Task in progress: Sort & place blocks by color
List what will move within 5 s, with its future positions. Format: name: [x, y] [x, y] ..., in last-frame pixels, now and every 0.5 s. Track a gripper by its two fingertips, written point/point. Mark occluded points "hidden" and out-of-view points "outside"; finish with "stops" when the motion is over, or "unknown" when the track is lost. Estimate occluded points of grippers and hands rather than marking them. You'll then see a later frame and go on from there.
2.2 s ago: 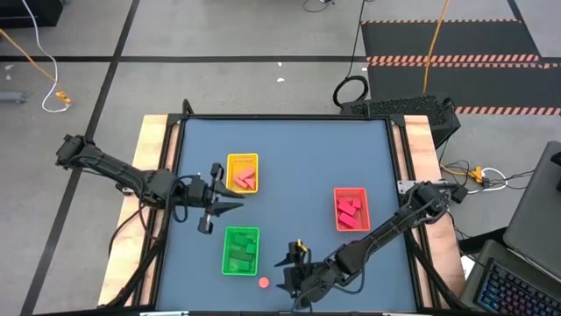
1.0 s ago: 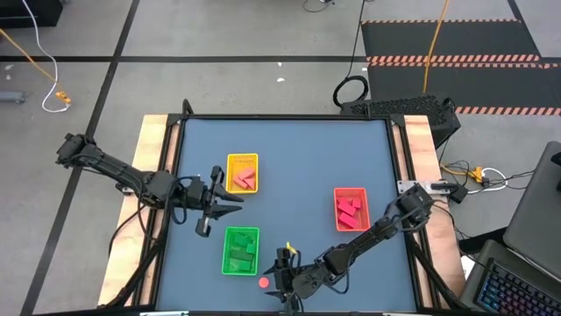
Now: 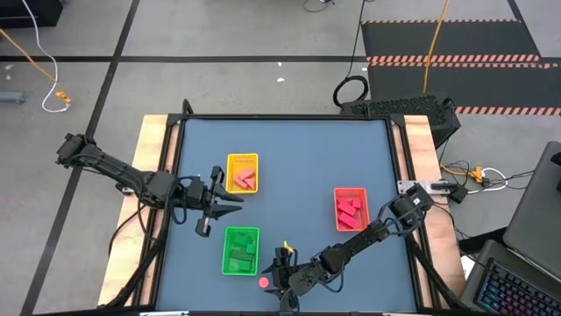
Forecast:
pink cylinder block: [264, 282] [264, 282] [270, 254] [276, 227] [283, 203] [283, 200] [282, 196] [281, 196] [276, 175] [248, 160] [243, 168]
robot's left gripper: [244, 202]/[242, 208] [244, 202]/[242, 208] [244, 202]/[242, 208] [245, 201]/[244, 207] [265, 206]/[265, 215] [277, 188]/[279, 213] [279, 189]/[281, 208] [282, 192]/[283, 201] [281, 182]/[282, 190] [246, 158]/[251, 163] [239, 161]/[249, 170]
robot's right gripper: [264, 290]/[262, 273] [262, 286]/[261, 278] [265, 286]/[263, 278] [271, 258]/[270, 249] [282, 207]/[283, 198] [283, 204]/[284, 196] [280, 200]/[282, 191] [280, 200]/[281, 192] [279, 205]/[283, 186] [291, 210]/[295, 192] [291, 215]/[294, 197]

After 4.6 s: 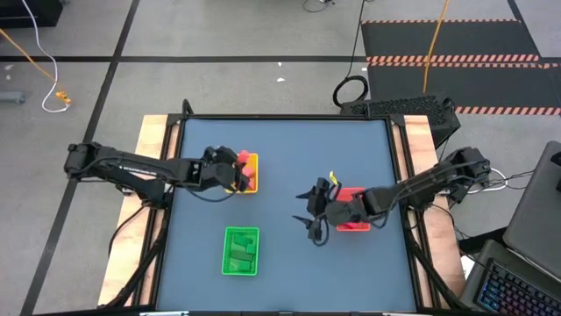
pink cylinder block: [242, 158] [243, 170] stops
robot's left gripper: [241, 159]/[245, 163] [238, 160]/[250, 171] [256, 164]/[265, 179] [253, 184]/[254, 195] [239, 185]/[239, 185] [223, 186]/[223, 186] [219, 187]/[219, 187] [216, 201]/[216, 201] [215, 202]/[215, 202] [216, 197]/[216, 197] [219, 191]/[218, 191]
robot's right gripper: [292, 213]/[296, 195] [291, 215]/[294, 197] [295, 213]/[299, 195] [325, 199]/[329, 184] [342, 187]/[342, 186] [350, 187]/[350, 187] [355, 187]/[355, 187] [354, 198]/[354, 198] [352, 196]/[352, 196] stops

